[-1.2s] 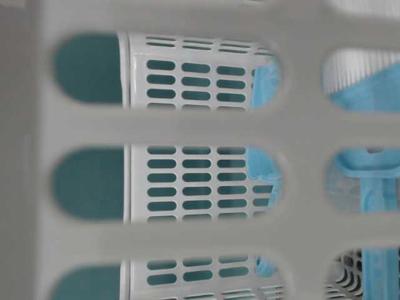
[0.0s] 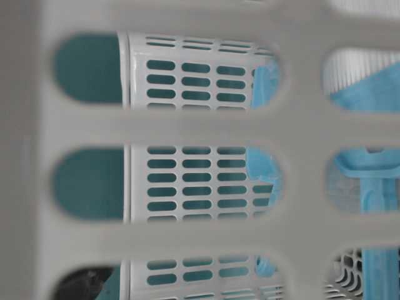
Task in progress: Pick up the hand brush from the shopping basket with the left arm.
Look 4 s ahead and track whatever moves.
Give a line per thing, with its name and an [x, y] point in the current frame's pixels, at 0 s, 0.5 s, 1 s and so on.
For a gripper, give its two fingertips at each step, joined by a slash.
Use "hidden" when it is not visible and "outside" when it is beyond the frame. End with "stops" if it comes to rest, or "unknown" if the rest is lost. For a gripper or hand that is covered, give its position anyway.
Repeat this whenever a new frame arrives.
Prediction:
blue hand brush with white bristles: [375, 141] [375, 141] [375, 141] [375, 141] [325, 139] [258, 137] hidden hidden hidden
black robot gripper: [118, 261]/[109, 272] [243, 265]/[236, 256] [399, 269]/[397, 252] [399, 277]/[394, 262] [345, 276]/[337, 266] [275, 278]/[262, 270] outside outside outside

